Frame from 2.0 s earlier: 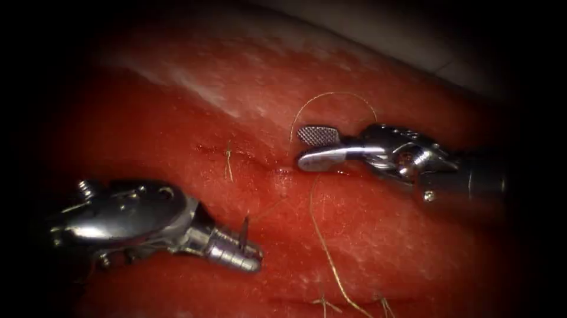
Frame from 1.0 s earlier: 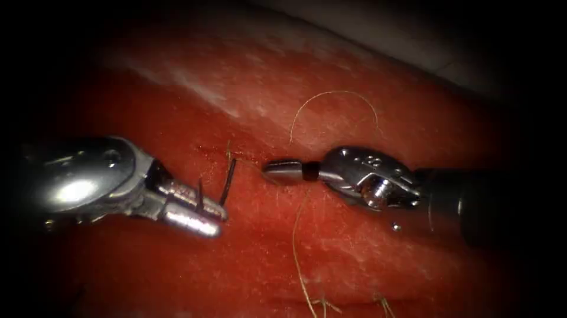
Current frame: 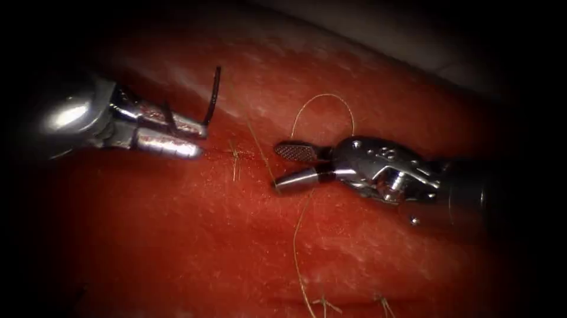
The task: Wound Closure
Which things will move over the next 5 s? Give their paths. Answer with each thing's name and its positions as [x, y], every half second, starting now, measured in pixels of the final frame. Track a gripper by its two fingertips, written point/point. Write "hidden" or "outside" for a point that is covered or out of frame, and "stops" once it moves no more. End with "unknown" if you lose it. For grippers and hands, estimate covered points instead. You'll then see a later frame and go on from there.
curved suture needle: [199, 119] [185, 112] [187, 110] [205, 127] [189, 122] [144, 93] [145, 91] [150, 92] [144, 87] stops
yellow suture thread: [299, 168] [297, 166] [296, 168] [293, 178] [288, 178] [284, 171] [287, 168] [279, 198] [283, 198] [282, 195] [278, 195]
left gripper: [207, 132]/[200, 153] [191, 122]/[184, 143] [194, 117]/[187, 137] [191, 119]/[186, 139] [159, 107]/[156, 124] [114, 81]/[111, 95] [114, 77]/[113, 92] [124, 79]/[121, 93] [117, 75]/[114, 88] stops
right gripper: [275, 148]/[274, 185] [294, 131]/[287, 171] [271, 162]/[267, 183] [194, 249]/[194, 257] [202, 261]/[199, 288] [295, 202]/[287, 256] [278, 188]/[276, 205] [309, 292]/[307, 293] [270, 279]/[273, 317] [270, 250]/[272, 284] [285, 226]/[285, 241]

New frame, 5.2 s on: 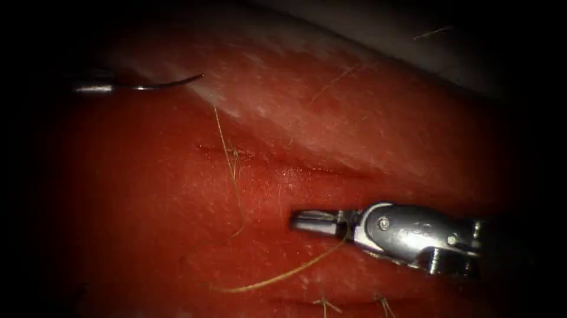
yellow suture thread: [276, 194] [273, 197] [266, 202] [256, 204] [247, 207] [240, 212] [243, 211] [244, 210] [246, 214] [235, 214] [251, 209]
right gripper: [291, 216]/[291, 224] [261, 270]/[264, 283] [276, 242]/[278, 280] [293, 188]/[292, 217] [276, 262]/[275, 270] outside [309, 179]/[306, 236] [284, 179]/[280, 207] [287, 228]/[286, 236] outside [295, 220]/[299, 284]

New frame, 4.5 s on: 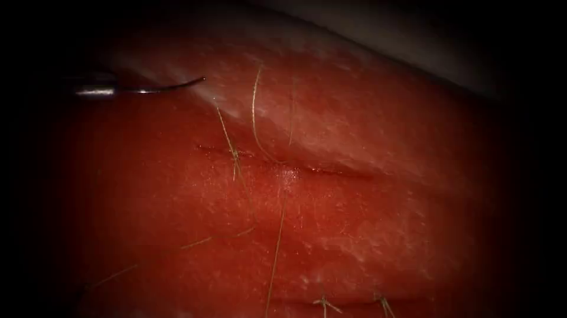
yellow suture thread: [235, 214] [251, 209] [267, 209] [267, 212] [263, 214] [259, 217] [247, 223] [235, 228] [243, 228] stops
right gripper: outside [295, 220]/[299, 284] [378, 213]/[387, 280] [372, 204]/[380, 255] [331, 195]/[334, 225] [289, 187]/[288, 195] outside outside [297, 189]/[296, 247] [293, 195]/[292, 226] [283, 232]/[282, 240]

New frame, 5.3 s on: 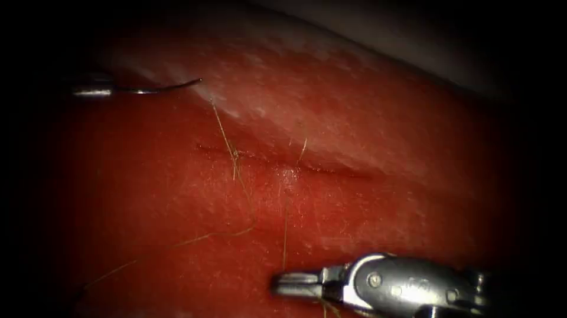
yellow suture thread: [237, 235] [244, 233] [250, 231] [249, 231] [248, 228] [248, 228] [248, 228] [248, 228] [248, 227] [249, 225] [249, 220]
right gripper: [274, 280]/[273, 290] [322, 205]/[321, 239] [352, 137]/[348, 189] [315, 99]/[302, 144] [308, 74]/[290, 119] [295, 94]/[276, 139] [318, 93]/[301, 138] [286, 95]/[269, 138] [291, 77]/[275, 114] [299, 106]/[296, 114] [306, 79]/[304, 86]

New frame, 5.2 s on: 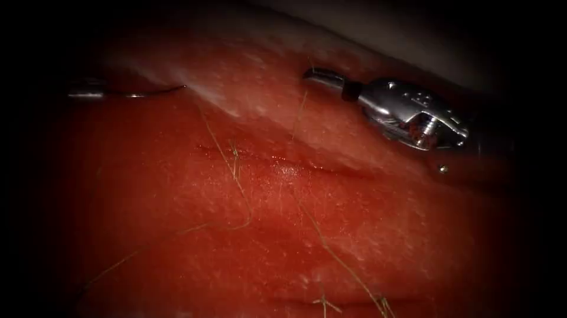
curved suture needle: [130, 95] [117, 89] [105, 89] [97, 114] [94, 125] stops
yellow suture thread: [248, 218] [245, 214] [242, 211] [241, 214] [240, 215] [240, 215] [240, 215] [240, 215] [240, 215] [230, 215] [223, 215]
left gripper: [105, 81]/[104, 95] [90, 78]/[87, 92] [77, 78]/[73, 93] [70, 90]/[68, 109] [151, 116]/[146, 150] [290, 150]/[281, 208] [362, 238]/[346, 295] [388, 262]/[369, 314] [369, 246]/[364, 264] [311, 229]/[308, 239] [273, 220]/[269, 230]
right gripper: [307, 71]/[305, 77] [316, 70]/[306, 94] [327, 71]/[311, 109] [347, 77]/[332, 115] [357, 79]/[342, 117] [359, 78]/[344, 117] [359, 78]/[344, 117] [353, 79]/[338, 118] [353, 80]/[338, 119] [302, 111]/[296, 162] [247, 147]/[247, 189]

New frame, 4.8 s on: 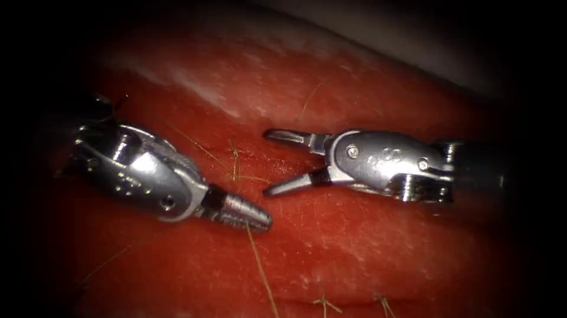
yellow suture thread: [223, 215] [223, 215] [230, 213] [252, 205] [260, 203] [260, 203] [260, 202] [259, 202] [241, 194] [224, 194] [225, 197]
left gripper: [271, 219]/[268, 229] [275, 221]/[271, 231] [285, 176]/[274, 219] [302, 169]/[291, 223] [304, 175]/[295, 233] [322, 186]/[314, 246] [326, 195]/[321, 235] [325, 203]/[324, 219] [240, 185]/[239, 194] [200, 184]/[199, 192] [203, 193]/[202, 201]
right gripper: [264, 134]/[264, 193] [221, 165]/[221, 182] [234, 156]/[234, 166] [258, 121]/[257, 129] [260, 111]/[259, 118] [260, 110]/[259, 117] [259, 111]/[258, 118] [258, 112]/[258, 119] [282, 129]/[281, 136] [293, 124]/[292, 167] [313, 94]/[312, 110]

